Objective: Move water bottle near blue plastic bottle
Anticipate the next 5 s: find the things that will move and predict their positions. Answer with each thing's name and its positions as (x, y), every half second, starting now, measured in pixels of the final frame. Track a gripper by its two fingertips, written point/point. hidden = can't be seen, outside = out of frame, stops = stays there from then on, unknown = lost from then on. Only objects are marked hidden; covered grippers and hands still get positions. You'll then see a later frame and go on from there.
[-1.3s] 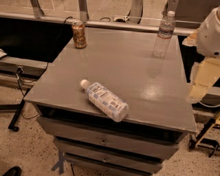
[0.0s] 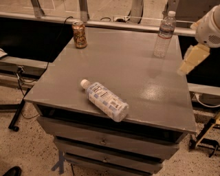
clear water bottle: (165, 35) (165, 35) (165, 35) (165, 35) (162, 35) (161, 34) (159, 34) (155, 36) (142, 47) (131, 56) (124, 61)
robot gripper: (180, 73)/(191, 26) (168, 64)/(180, 28) (156, 54)/(168, 30) (153, 48)/(163, 30) (151, 43)/(156, 35) (150, 42)/(154, 35) (149, 41)/(152, 35) (144, 44)/(148, 38) (131, 55)/(135, 48) (120, 64)/(124, 57) (113, 70)/(117, 62)

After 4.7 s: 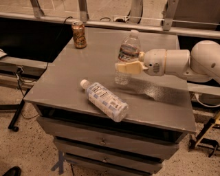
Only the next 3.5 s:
clear water bottle: (128, 58) (123, 63) (118, 67) (116, 69) (114, 70) stops
robot gripper: (116, 67)/(120, 59) (111, 71)/(115, 64) (106, 76)/(111, 68) (106, 81)/(111, 68) (107, 90)/(114, 61) (111, 90)/(119, 57) (126, 79)/(136, 42) (146, 61)/(158, 23)

